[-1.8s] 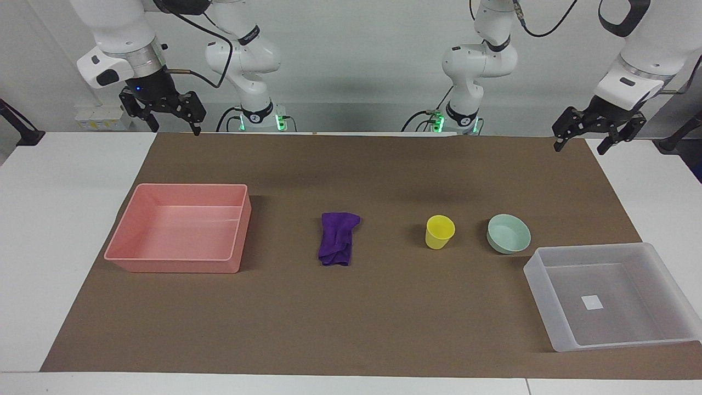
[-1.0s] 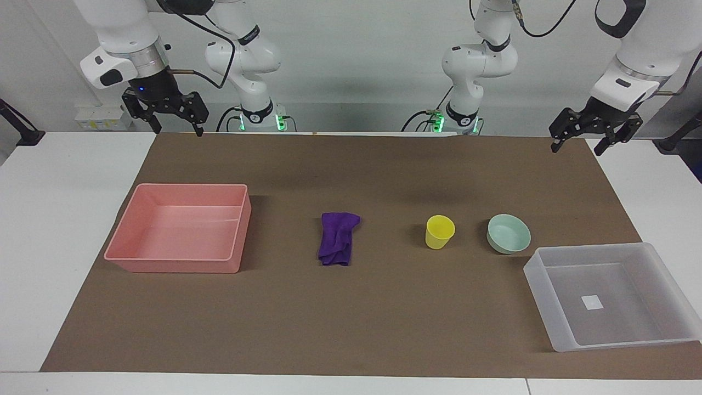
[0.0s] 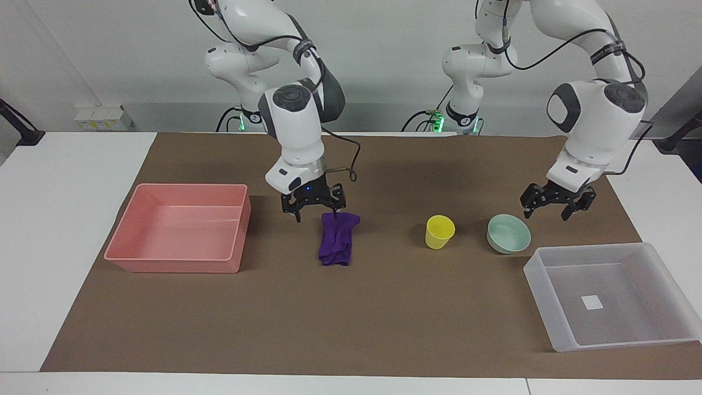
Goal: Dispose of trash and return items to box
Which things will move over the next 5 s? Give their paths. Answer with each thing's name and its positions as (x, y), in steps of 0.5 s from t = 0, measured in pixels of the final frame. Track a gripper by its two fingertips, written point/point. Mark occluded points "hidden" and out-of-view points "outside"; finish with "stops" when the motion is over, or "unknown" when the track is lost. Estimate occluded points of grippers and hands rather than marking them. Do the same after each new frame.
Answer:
purple cloth: (338, 238) (338, 238) (338, 239) (331, 234) (271, 204) (209, 199) (185, 220) (193, 234) stops
pale green bowl: (509, 234) (509, 234) (508, 234) (522, 229) (564, 244) (595, 271) (593, 296) (583, 303) stops
robot's left gripper: (530, 215)/(565, 216) (514, 236)/(545, 236) (517, 246)/(532, 245) (544, 228)/(545, 228) (585, 231)/(585, 231) (622, 266)/(623, 266) (613, 293)/(614, 292) (601, 298)/(606, 297) (582, 276)/(616, 273) (500, 235)/(535, 237) (449, 235)/(477, 238)
robot's right gripper: (298, 219)/(332, 216) (320, 236)/(350, 234) (327, 240)/(343, 239) (328, 228)/(332, 228) (277, 191)/(281, 192) (197, 190)/(201, 190) (174, 217)/(178, 217) (186, 230)/(192, 231) (175, 220)/(204, 223) (189, 186)/(224, 192) (168, 141)/(206, 146)

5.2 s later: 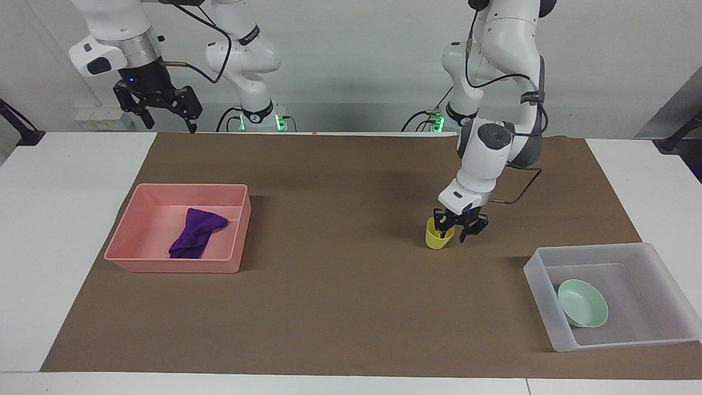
yellow cup: (440, 232) (452, 237) (523, 246) (589, 273) (589, 296) (583, 294) stops
robot's left gripper: (442, 239)/(462, 242) (464, 241)/(465, 241) (539, 245)/(540, 245) (604, 270)/(605, 269) (605, 294)/(606, 294) (591, 291)/(605, 288) (583, 253)/(623, 256) (540, 202)/(580, 207) (553, 161)/(594, 165) (559, 155)/(600, 160) (560, 154)/(601, 158)

